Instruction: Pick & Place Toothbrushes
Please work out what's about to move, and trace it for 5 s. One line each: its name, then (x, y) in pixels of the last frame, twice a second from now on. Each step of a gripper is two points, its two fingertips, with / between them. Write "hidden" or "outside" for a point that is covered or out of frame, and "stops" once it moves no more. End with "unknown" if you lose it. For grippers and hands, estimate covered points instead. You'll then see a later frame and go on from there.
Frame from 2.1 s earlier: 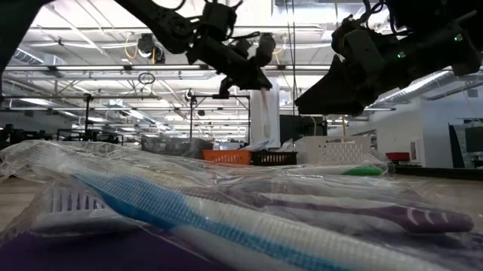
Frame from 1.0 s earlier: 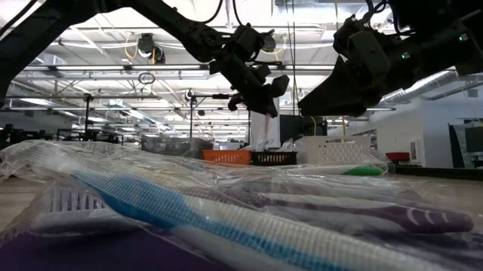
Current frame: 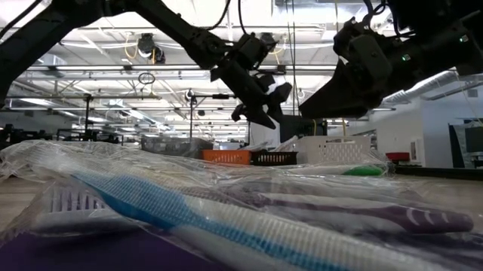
wrapped green toothbrush: (273, 171) (273, 171) (273, 171) (273, 171) (273, 171) (273, 171) (273, 171) (269, 164) (262, 115) (259, 23) (263, 23)
robot's left gripper: (275, 126)/(284, 123) (255, 114)/(262, 112) (235, 135)/(237, 134) (205, 147)/(195, 146) (207, 140)/(194, 137) (212, 149)/(201, 148) (203, 172)/(193, 175) (200, 175)/(199, 175) (217, 95)/(217, 95) (222, 25)/(222, 25) (231, 22)/(231, 22)
robot's right gripper: (302, 109)/(305, 115) (304, 111)/(306, 117) (306, 106)/(306, 114) (305, 106)/(305, 114) (305, 106)/(305, 114) (305, 106)/(305, 114) (305, 106)/(306, 114) (305, 106)/(306, 114) (305, 106)/(306, 114) (296, 78)/(296, 89) (295, 30)/(290, 47)

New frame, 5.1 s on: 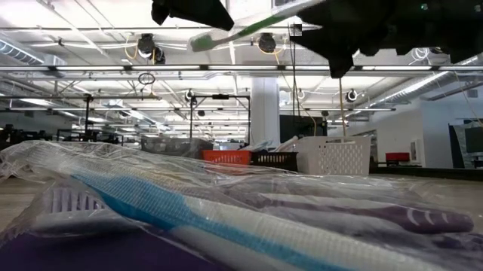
wrapped green toothbrush: (264, 23) (265, 24) (265, 27) (273, 43) (255, 48) (239, 60) (237, 60) (238, 61) (232, 55) (214, 56) (188, 65)
robot's left gripper: (232, 25)/(232, 25) (235, 26)/(235, 26) (234, 25)/(234, 25) (222, 19)/(224, 14) (227, 40)/(232, 33) (232, 49)/(237, 41) (243, 61)/(249, 53) (248, 63)/(248, 62) (246, 63)/(247, 63) (204, 52)/(204, 52) (190, 65)/(191, 65)
robot's right gripper: (297, 18)/(292, 36) (295, 4)/(293, 13) (294, 9)/(294, 11) (301, 19)/(300, 21) (281, 20)/(281, 21) (261, 26)/(261, 27) (259, 23)/(259, 24) (262, 27)/(262, 29) (263, 26)/(262, 33) (270, 31)/(268, 43) (281, 39)/(276, 53)

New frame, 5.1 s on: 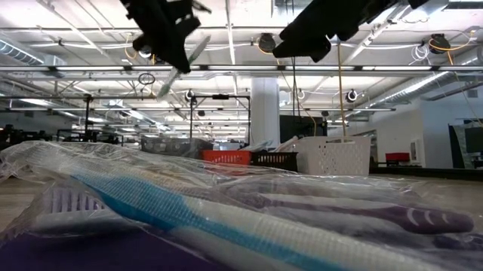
wrapped green toothbrush: (183, 66) (176, 100) (174, 119) (174, 137) (174, 145) stops
wrapped orange toothbrush: (279, 183) (279, 183) (279, 183) (279, 183) (279, 183) (279, 183) (279, 183) (279, 183) (281, 182) (284, 155) (284, 90)
robot's left gripper: (189, 72)/(189, 72) (180, 105)/(181, 105) (179, 124)/(180, 124) (176, 132)/(179, 132) (174, 133)/(183, 132) (192, 103)/(198, 97) (196, 85)/(200, 78) (193, 75)/(197, 66) (192, 73)/(196, 64) (192, 73)/(196, 64) (198, 66)/(202, 56)
robot's right gripper: (282, 37)/(277, 53) (288, 47)/(282, 63) (285, 52)/(281, 66) (285, 52)/(281, 66) (285, 52)/(281, 66) (295, 42)/(288, 59) (346, 72)/(324, 93) (390, 143)/(355, 156) (389, 190)/(365, 191) (381, 197)/(379, 197) (352, 102)/(350, 103)

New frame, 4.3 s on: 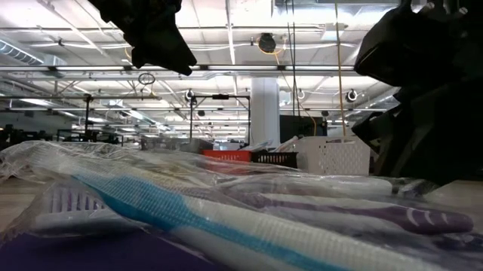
wrapped orange toothbrush: (284, 181) (284, 116) (284, 51) hidden hidden hidden hidden hidden (257, 2) (249, 17) (239, 39)
robot's left gripper: (192, 73)/(196, 64) (192, 73)/(196, 64) (204, 58)/(208, 47) (222, 22)/(226, 8) outside outside outside outside outside outside (242, 35)/(242, 35)
robot's right gripper: (385, 197)/(376, 197) (374, 148)/(372, 149) (335, 61)/(335, 62) (308, 19)/(308, 20) outside outside outside outside outside/(276, 4) (281, 32)/(287, 37) (289, 50)/(294, 58)

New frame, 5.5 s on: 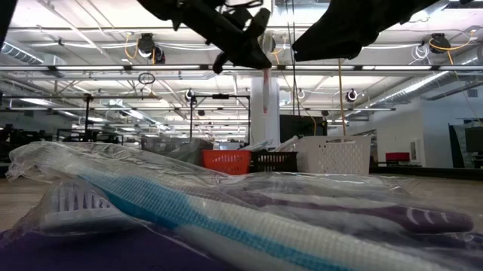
wrapped orange toothbrush: (266, 75) (271, 107) (267, 113) (267, 124) (269, 126) (267, 129) (275, 133) (288, 144) stops
robot's left gripper: (268, 66)/(269, 66) (273, 98)/(274, 98) (267, 105)/(268, 105) (270, 124)/(271, 124) (271, 122)/(275, 121) (265, 126)/(277, 121) (270, 119)/(284, 114) (266, 126)/(279, 121) (247, 123)/(255, 119) (230, 136)/(232, 129) (222, 147)/(233, 129)
robot's right gripper: (295, 49)/(298, 58) (304, 44)/(304, 54) (308, 57)/(309, 67) stops

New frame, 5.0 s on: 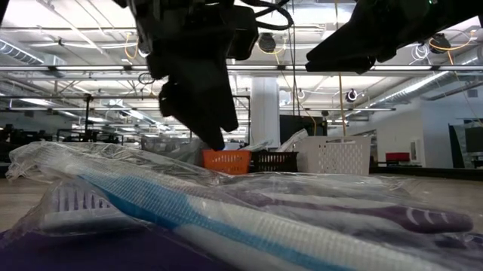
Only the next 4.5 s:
wrapped gray toothbrush: (298, 186) (298, 186) (303, 186) (313, 187) (315, 187) (313, 187) (312, 187) (299, 168) (269, 118) (239, 68)
wrapped blue toothbrush: (222, 221) (222, 221) (224, 225) (229, 227) (207, 230) (209, 231) (211, 232) (209, 234) (200, 238) (191, 242)
wrapped purple toothbrush: (257, 209) (257, 209) (268, 209) (280, 209) (284, 211) (286, 211) (287, 211) (278, 210) (253, 205) (228, 201)
robot's left gripper: (222, 147)/(233, 129) (215, 166)/(236, 145) (230, 205)/(261, 182) (238, 207)/(259, 193) (267, 158)/(281, 147) (275, 141)/(292, 126) (286, 185)/(306, 177) (267, 192)/(282, 191) (275, 154)/(275, 154) (259, 44)/(259, 44)

